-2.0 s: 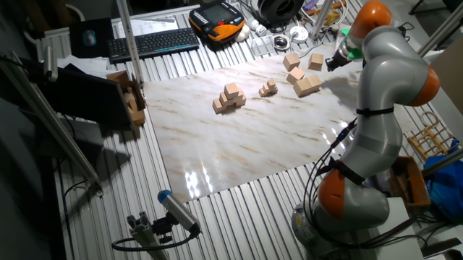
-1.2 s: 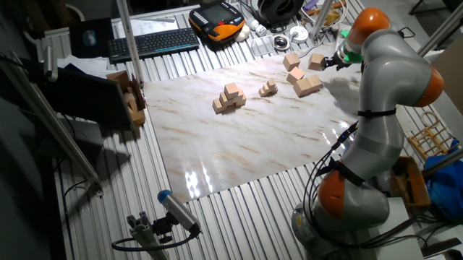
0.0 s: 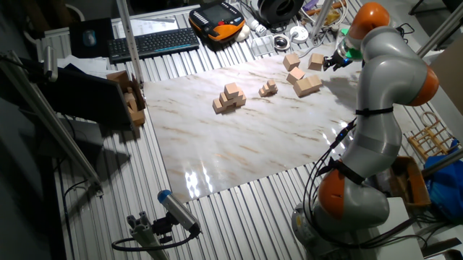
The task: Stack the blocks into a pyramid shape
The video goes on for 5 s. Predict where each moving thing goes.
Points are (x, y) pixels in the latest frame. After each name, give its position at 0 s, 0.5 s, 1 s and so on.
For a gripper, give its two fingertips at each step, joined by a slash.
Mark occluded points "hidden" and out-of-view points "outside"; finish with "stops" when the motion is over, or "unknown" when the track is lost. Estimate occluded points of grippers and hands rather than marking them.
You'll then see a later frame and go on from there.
gripper: (322, 70)/(331, 71) (326, 71)/(327, 71) (326, 68)/(326, 68) (322, 64)/(322, 64) (319, 61)/(319, 61) (319, 60)/(319, 60) (315, 59)/(323, 60) (311, 57)/(325, 61) stops

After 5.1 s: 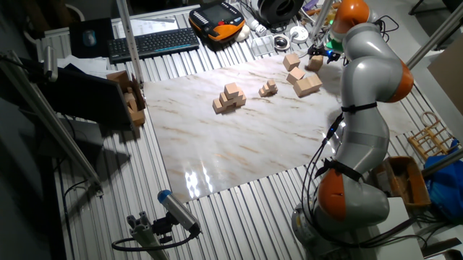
gripper: (309, 59)/(325, 63) (308, 60)/(324, 64) (307, 61)/(323, 65) (309, 62)/(321, 65) (311, 61)/(322, 63) (315, 58)/(326, 60) (316, 60)/(327, 63) (317, 63)/(328, 67) (317, 63)/(328, 67) (318, 62)/(328, 68) (313, 63)/(323, 70)

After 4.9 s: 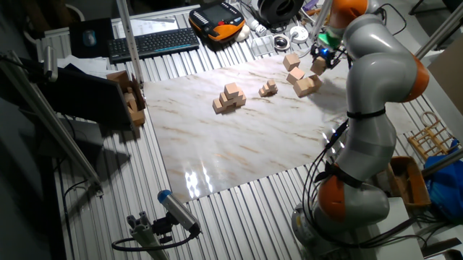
large wooden cube: (319, 66) (314, 68) (307, 71) (303, 74) (299, 76) (295, 78) (294, 81) (294, 83) (293, 84) stops
gripper: (313, 63)/(323, 70) (308, 65)/(316, 73) (303, 68)/(309, 77) (299, 71)/(304, 80) (294, 74)/(299, 83) (292, 76)/(297, 86) (290, 78)/(294, 88) (289, 79)/(293, 89) (288, 80)/(293, 90) stops

